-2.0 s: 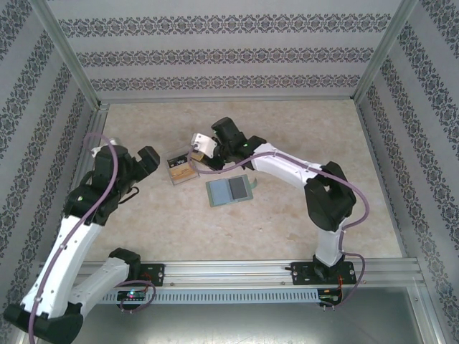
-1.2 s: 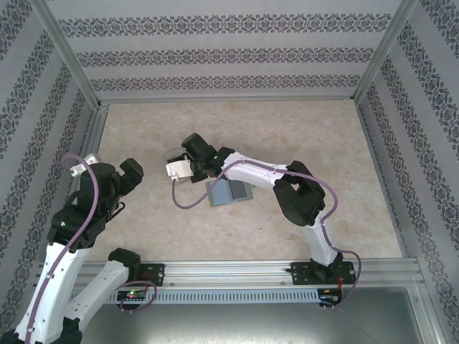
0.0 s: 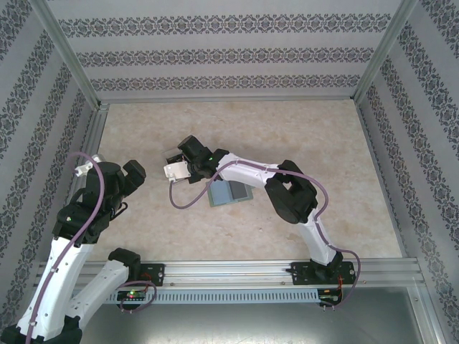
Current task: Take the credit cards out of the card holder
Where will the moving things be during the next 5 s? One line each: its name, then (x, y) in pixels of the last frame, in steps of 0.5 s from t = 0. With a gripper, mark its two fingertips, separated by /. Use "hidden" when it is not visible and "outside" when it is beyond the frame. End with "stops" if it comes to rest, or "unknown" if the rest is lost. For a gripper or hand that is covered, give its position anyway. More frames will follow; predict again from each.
robot's left gripper: (112, 186)/(136, 168) (114, 186)/(138, 168) (130, 179)/(154, 165) (155, 176)/(176, 166) (200, 189)/(207, 187) (210, 198)/(211, 198) stops
robot's right gripper: (185, 171)/(184, 166) (182, 165)/(182, 158) (199, 143)/(217, 123) (228, 134)/(251, 131) (238, 163)/(259, 165) (226, 184)/(247, 185) (225, 188)/(247, 189) (223, 189)/(244, 190) (220, 185)/(239, 189) (226, 187)/(247, 189) (228, 187)/(250, 188)

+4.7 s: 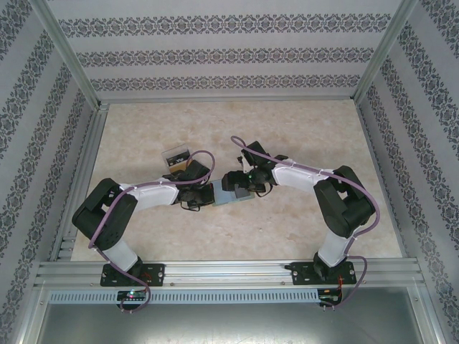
robot's left gripper: (212, 201)/(212, 201) (212, 201)/(212, 201) (212, 201)/(213, 200) (212, 201)/(213, 200) (212, 201)/(212, 201) (210, 202)/(211, 202) (211, 194)/(211, 194) (212, 196)/(216, 195) (214, 195)/(223, 192) (217, 194)/(225, 191) (217, 193)/(226, 190)
robot's right gripper: (226, 187)/(247, 189) (229, 187)/(250, 188) (227, 188)/(248, 189) (224, 185)/(245, 187) (213, 180)/(232, 184) (211, 180)/(229, 185) (224, 181)/(234, 183) (238, 183)/(251, 184) (241, 186)/(255, 187) (244, 187)/(253, 187) (245, 187)/(252, 188)

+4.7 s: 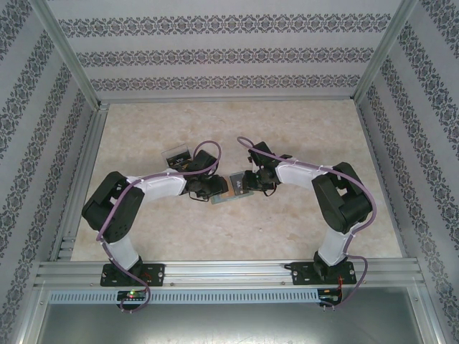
black VIP card: (240, 184) (240, 184) (240, 184) (240, 184) (240, 184) (240, 184) (240, 184) (240, 184) (237, 185) (233, 185) (225, 187)
second orange card: (225, 187) (225, 186) (226, 186) (232, 185) (231, 185) (228, 185) (224, 187) (224, 187) (226, 187) (228, 186) (234, 185)
robot's left gripper: (217, 193)/(226, 190) (215, 191)/(224, 189) (216, 189)/(225, 186) (230, 185)/(237, 183) (228, 185)/(236, 183) (217, 185)/(225, 183) (214, 186)/(222, 184) (214, 191)/(222, 189) (215, 191)/(223, 189) (220, 190)/(228, 188) (232, 182)/(239, 180)

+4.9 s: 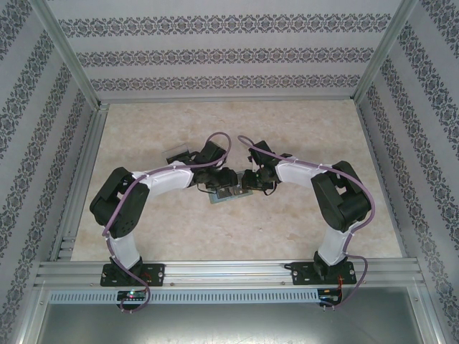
robot's left gripper: (228, 185)/(236, 184) (233, 182)/(240, 180) (218, 188)/(220, 187) (216, 192)/(217, 192) stops
robot's right gripper: (245, 187)/(251, 187) (251, 184)/(258, 186) (239, 179)/(244, 180) (228, 185)/(232, 185) stops

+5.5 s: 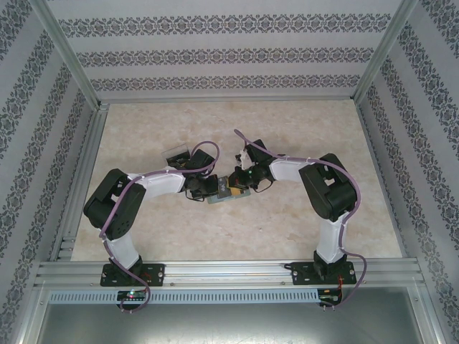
black VIP card: (223, 187) (231, 184) (240, 174) (227, 157) (195, 151) (179, 155) (179, 158) hidden hidden hidden hidden
robot's left gripper: (215, 193)/(215, 193) (215, 193)/(215, 193) (214, 193)/(215, 193) (183, 172)/(206, 163) (130, 169)/(153, 154) (111, 179)/(135, 162) (106, 185)/(132, 168) (107, 185)/(133, 168) stops
robot's right gripper: (228, 187)/(229, 187) (236, 182)/(236, 183) (247, 174)/(248, 174) (236, 160)/(237, 160) (196, 152)/(197, 151) (184, 150)/(184, 149) (179, 154)/(179, 153) (180, 157)/(180, 157) (182, 160)/(181, 159) stops

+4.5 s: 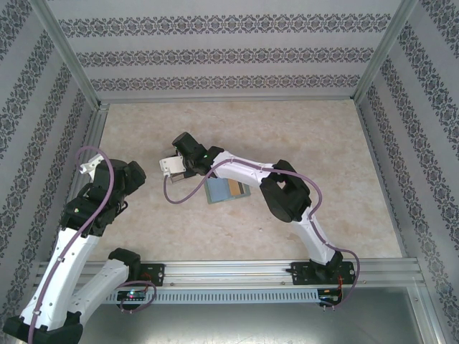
robot's left gripper: (108, 187)/(134, 170) (109, 187)/(135, 170) (110, 188)/(136, 171) (116, 184)/(142, 169) (141, 177)/(165, 166) (189, 183)/(205, 176) (215, 186)/(224, 183) (224, 187)/(230, 185) (226, 188)/(231, 187) stops
robot's right gripper: (182, 162)/(182, 160) (182, 162)/(181, 157) (180, 155)/(179, 149) (183, 149)/(186, 134) (211, 139)/(233, 123) (243, 157)/(259, 154) (244, 180)/(245, 180) (245, 186)/(246, 186) stops

